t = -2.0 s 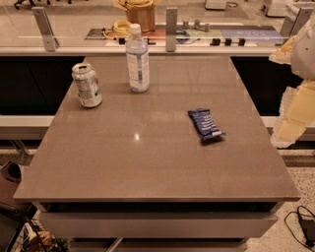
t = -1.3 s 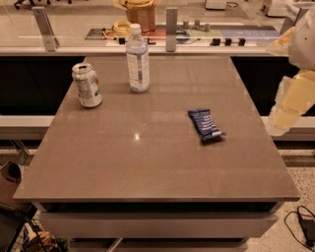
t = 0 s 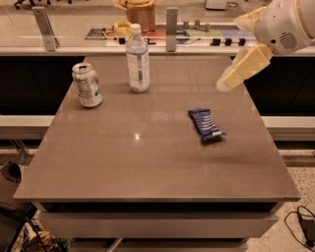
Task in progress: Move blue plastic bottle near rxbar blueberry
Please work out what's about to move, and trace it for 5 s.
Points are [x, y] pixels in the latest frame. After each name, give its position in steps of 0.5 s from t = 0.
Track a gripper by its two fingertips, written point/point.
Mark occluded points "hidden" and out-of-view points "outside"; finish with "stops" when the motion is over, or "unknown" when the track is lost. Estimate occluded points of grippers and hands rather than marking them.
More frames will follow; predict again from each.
robot gripper: [221, 87]/[236, 21] [198, 80]/[224, 23] [190, 78]/[220, 23] [173, 78]/[202, 27] [157, 79]/[188, 33] [147, 77]/[178, 34] [140, 73]/[169, 32] [133, 71]/[159, 37] [127, 69]/[149, 41] [128, 64]/[141, 46] [127, 62]/[137, 48]

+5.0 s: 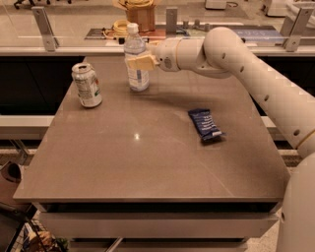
clear plastic water bottle: [136, 60] [135, 61] [139, 58] [147, 55] [158, 55] [168, 61] [171, 71] [166, 82] [162, 92] stops
robot gripper: [127, 62]/[137, 48] [125, 63]/[135, 49] [129, 61]/[140, 46] [137, 59]/[148, 43] [147, 59]/[159, 42] [155, 64]/[168, 47] [158, 74]/[172, 58] [154, 84]/[168, 69] [149, 94]/[163, 80] stops

